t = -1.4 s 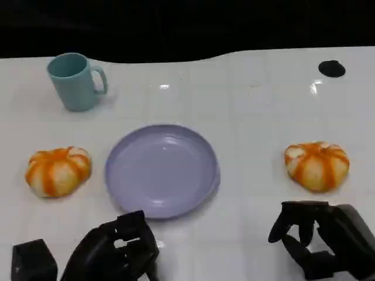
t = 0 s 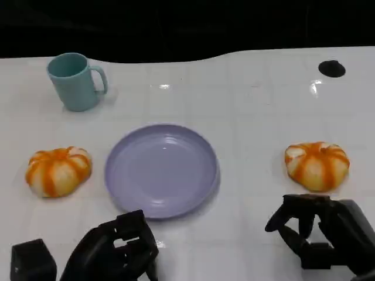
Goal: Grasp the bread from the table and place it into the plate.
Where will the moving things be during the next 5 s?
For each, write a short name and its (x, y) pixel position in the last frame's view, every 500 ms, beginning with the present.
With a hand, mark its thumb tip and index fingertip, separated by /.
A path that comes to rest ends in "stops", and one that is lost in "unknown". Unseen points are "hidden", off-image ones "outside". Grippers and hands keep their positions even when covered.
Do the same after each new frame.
orange-striped bread bun: (317, 166) (317, 166) (317, 166) (317, 166) (317, 166) (317, 166) (317, 167) (312, 165) (283, 148) (250, 151) (217, 154)
right robot hand: (279, 227)/(267, 229) (281, 203)/(266, 186) (295, 194)/(281, 148) (301, 196)/(285, 141) (305, 195)/(286, 140) (309, 197)/(291, 148) (307, 192)/(291, 152) (295, 186)/(285, 162) (267, 172)/(261, 148) (235, 176)/(228, 153) (204, 180)/(195, 157)

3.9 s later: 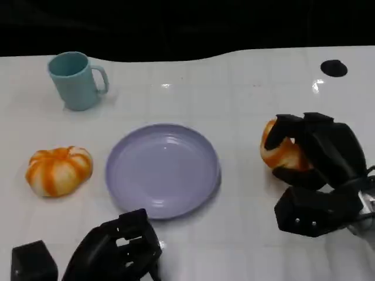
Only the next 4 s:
orange-striped bread bun: (290, 148) (257, 151) (223, 154) (190, 157) (173, 174) (162, 184) stops
right robot hand: (274, 172)/(267, 148) (242, 175)/(234, 152) (210, 179)/(202, 156) (178, 183)/(169, 161) (172, 188)/(155, 148) (181, 188)/(161, 140) (213, 181)/(196, 140) (262, 191)/(248, 181) (285, 217)/(274, 217)

